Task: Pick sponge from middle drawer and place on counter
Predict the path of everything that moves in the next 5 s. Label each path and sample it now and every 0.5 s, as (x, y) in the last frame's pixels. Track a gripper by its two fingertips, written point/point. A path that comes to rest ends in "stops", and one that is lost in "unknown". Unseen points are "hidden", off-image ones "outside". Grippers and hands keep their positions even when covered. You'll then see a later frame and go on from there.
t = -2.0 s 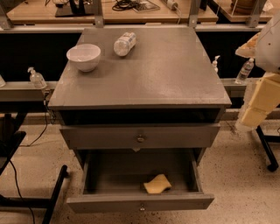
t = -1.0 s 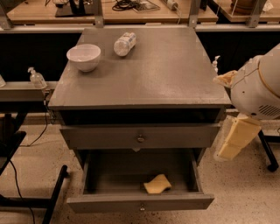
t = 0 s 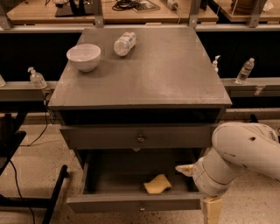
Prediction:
robot gripper with yellow fingers: (176, 168)/(210, 222) (169, 161)/(200, 216) (157, 155)/(179, 205) (155, 155)/(174, 202) (154, 156)/(172, 203) (157, 164)/(168, 195) (158, 161)/(168, 189) (159, 157)/(169, 185) (160, 159)/(169, 186) (160, 162)/(168, 187) (158, 165)/(168, 189)

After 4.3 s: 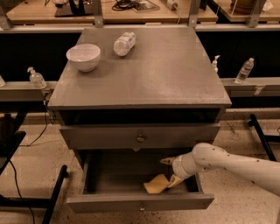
yellow sponge: (158, 184) (158, 184) (158, 184) (158, 184) (156, 184) (157, 184) (156, 181) (156, 177) (175, 178) (196, 178) (208, 157)
robot gripper with yellow fingers: (161, 161)/(168, 186) (159, 164)/(168, 189) (157, 167)/(168, 191) (155, 169)/(168, 193) (154, 173)/(163, 190) (156, 174)/(164, 189) (156, 171)/(163, 187) (158, 166)/(164, 183) (177, 167)/(182, 186) (200, 167)/(203, 188) (212, 144)/(216, 169)

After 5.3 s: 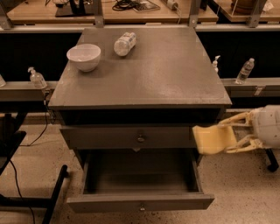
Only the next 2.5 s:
yellow sponge: (214, 139) (204, 107) (194, 76) (175, 73) (163, 75) (161, 72)
robot gripper with yellow fingers: (218, 124)/(225, 151) (209, 94)/(215, 118) (199, 64)/(206, 86) (180, 63)/(185, 82) (168, 66)/(172, 83) (167, 63)/(171, 80)

